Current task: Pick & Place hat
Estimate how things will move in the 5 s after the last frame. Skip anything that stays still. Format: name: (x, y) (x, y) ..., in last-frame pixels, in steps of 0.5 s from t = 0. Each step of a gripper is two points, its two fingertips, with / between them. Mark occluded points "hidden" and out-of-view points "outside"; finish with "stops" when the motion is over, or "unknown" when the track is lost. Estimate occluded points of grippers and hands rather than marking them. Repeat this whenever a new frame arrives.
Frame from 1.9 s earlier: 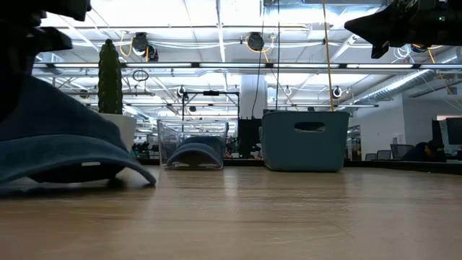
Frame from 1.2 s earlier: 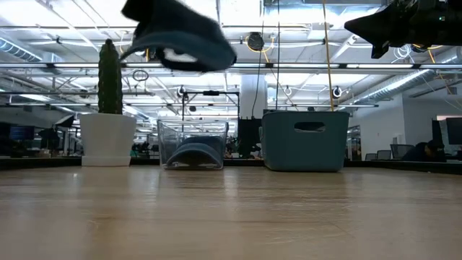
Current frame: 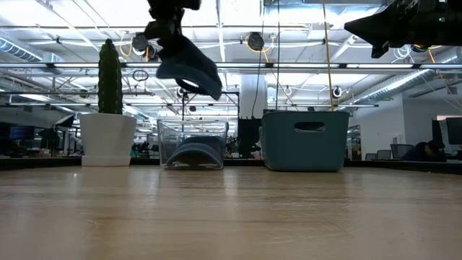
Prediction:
blue denim cap: (191, 68) (195, 90) (198, 109) (198, 118) (196, 130) (196, 124) (196, 124) (195, 125) (194, 128) (192, 134) (190, 131)
robot's left gripper: (183, 39)/(183, 39) (193, 61)/(193, 61) (195, 78)/(195, 78) (201, 84)/(201, 84) (197, 110)/(197, 111) (194, 90)/(193, 97) (202, 62)/(203, 76) (180, 89)/(181, 92) (180, 115)/(180, 115) (177, 137)/(177, 137) (179, 115)/(179, 116)

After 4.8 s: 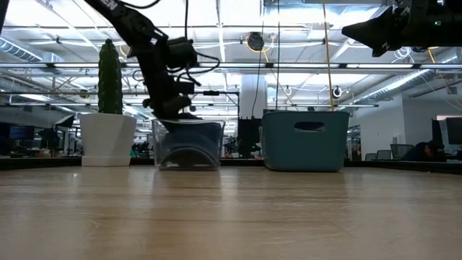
blue denim cap: (190, 134) (190, 128) (192, 130) (204, 137) (201, 135) (197, 131) (197, 131) (198, 133) (201, 138) (201, 138) (201, 131)
clear plastic bin: (188, 145) (189, 145) (192, 145) (206, 145) (202, 145) (196, 145) (196, 145) (198, 145) (202, 145) stops
blue denim cap: (190, 153) (190, 153) (192, 153) (205, 153) (202, 153) (197, 153) (197, 153) (198, 153) stops
robot's left gripper: (177, 129)/(178, 129) (181, 93)/(182, 93) (188, 110)/(188, 110) (191, 144)/(191, 144) (186, 141)/(186, 141) (187, 105)/(187, 105) (203, 85)/(203, 85) (196, 131)/(197, 131) (193, 143)/(194, 143) (191, 138)/(192, 138) (187, 88)/(187, 88)

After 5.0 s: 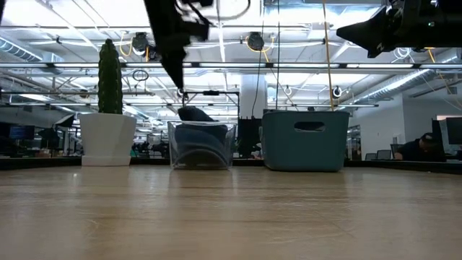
blue denim cap: hidden hidden hidden hidden hidden hidden (114, 123) (133, 115) (165, 103) (173, 87) (182, 81)
robot's left gripper: (187, 88)/(187, 88) (83, 9)/(82, 8) outside outside outside outside (53, 93)/(53, 93) (145, 97)/(145, 97) (157, 84)/(157, 84) (164, 63)/(164, 63) (172, 64)/(171, 64)
robot's right gripper: (336, 33)/(336, 33) (336, 34)/(336, 34) (336, 31)/(336, 31) (338, 18)/(338, 18) (338, 18)/(338, 18) (337, 17)/(337, 17) (334, 21)/(334, 21) (328, 39)/(328, 39) (328, 47)/(328, 47) stops

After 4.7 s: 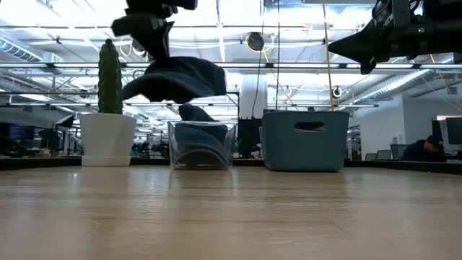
blue denim cap: (201, 131) (201, 131) (201, 131) (201, 132) (201, 133) (201, 134) (198, 135) (192, 137) (187, 139) stops
blue denim cap: (176, 80) (186, 82) (199, 81) (204, 85) (204, 91) (204, 98) (202, 104) (199, 111) (196, 117) stops
clear plastic bin: (202, 145) (202, 145) (202, 145) (202, 145) (202, 145) (202, 145) (198, 145) (191, 145) (185, 145) stops
blue denim cap: (201, 154) (201, 154) (201, 154) (201, 154) (201, 154) (201, 154) (198, 154) (192, 154) (186, 154) stops
robot's left gripper: (167, 62)/(167, 62) (177, 66)/(177, 66) (197, 68)/(197, 68) (202, 68)/(202, 68) (203, 86)/(203, 86) (203, 85)/(203, 86) (203, 88)/(203, 88) (192, 110)/(192, 110) (194, 116)/(195, 116) (196, 114)/(197, 115) (199, 93)/(203, 99)

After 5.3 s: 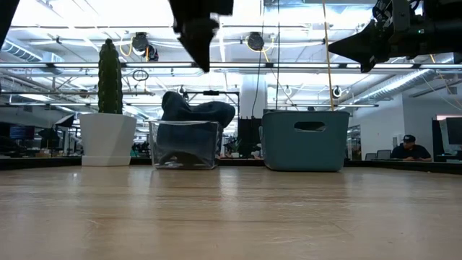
robot's left gripper: (204, 66)/(209, 70) (205, 38)/(205, 38) (225, 39)/(225, 37) (184, 74)/(182, 67) (126, 62)/(119, 50) (113, 69)/(103, 59) stops
robot's right gripper: (328, 47)/(328, 47) (328, 48)/(328, 48) (328, 49)/(328, 49) (328, 52)/(328, 52) (333, 57)/(333, 57) (342, 87)/(342, 87) (343, 81)/(343, 81) stops

